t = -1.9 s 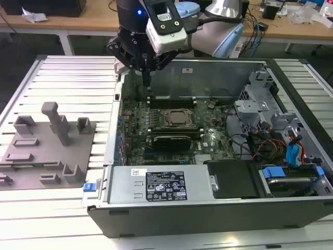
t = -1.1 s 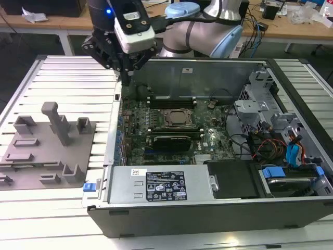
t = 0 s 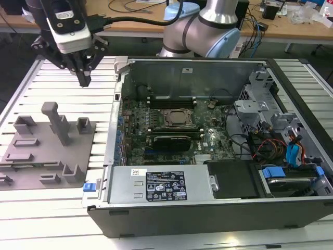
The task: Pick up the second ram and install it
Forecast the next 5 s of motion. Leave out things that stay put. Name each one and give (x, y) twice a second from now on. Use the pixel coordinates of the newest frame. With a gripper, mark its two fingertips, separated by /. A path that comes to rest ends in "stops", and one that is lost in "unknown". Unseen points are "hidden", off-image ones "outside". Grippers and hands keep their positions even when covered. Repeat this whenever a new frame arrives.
gripper: (87, 84)/(87, 84) (75, 84)/(75, 84) (67, 84)/(67, 84) (60, 84)/(59, 84) (51, 84)/(51, 84) (45, 85)/(44, 85) (40, 90)/(39, 90) (28, 96)/(28, 96) (19, 102)/(18, 102) (14, 108)/(14, 108) (14, 108)/(14, 108)

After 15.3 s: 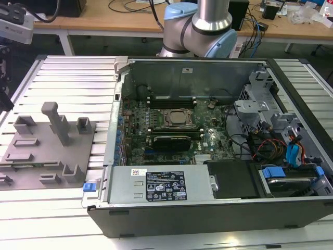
gripper: (9, 108)/(9, 108) (9, 108)/(9, 108) (11, 105)/(7, 111) (12, 105)/(5, 113) (12, 108)/(6, 116) (13, 110)/(6, 118) (14, 112)/(8, 120) (15, 114)/(9, 122) (16, 115)/(10, 123) (16, 116)/(10, 124) (17, 118)/(11, 126)

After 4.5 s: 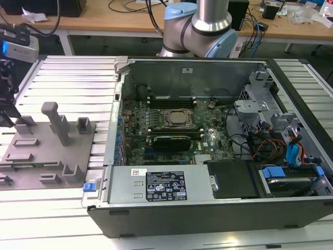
gripper: (16, 116)/(10, 124) (17, 118)/(11, 126) (18, 119)/(12, 127) (19, 120)/(13, 128) (20, 121)/(14, 129) (21, 123)/(15, 131) (21, 124)/(16, 131) (22, 125)/(17, 133) (23, 126)/(17, 134) stops

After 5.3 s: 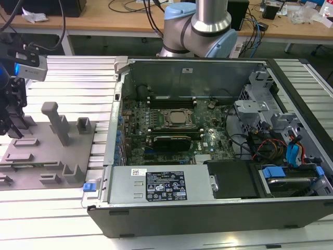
gripper: (24, 128)/(19, 136) (24, 134)/(19, 142) (25, 136)/(20, 144) (25, 137)/(21, 145) (26, 139)/(22, 147) (27, 140)/(23, 148) (28, 141)/(24, 149) (29, 143)/(25, 151) (30, 145)/(26, 153) (32, 146)/(28, 154) (33, 148)/(29, 155)

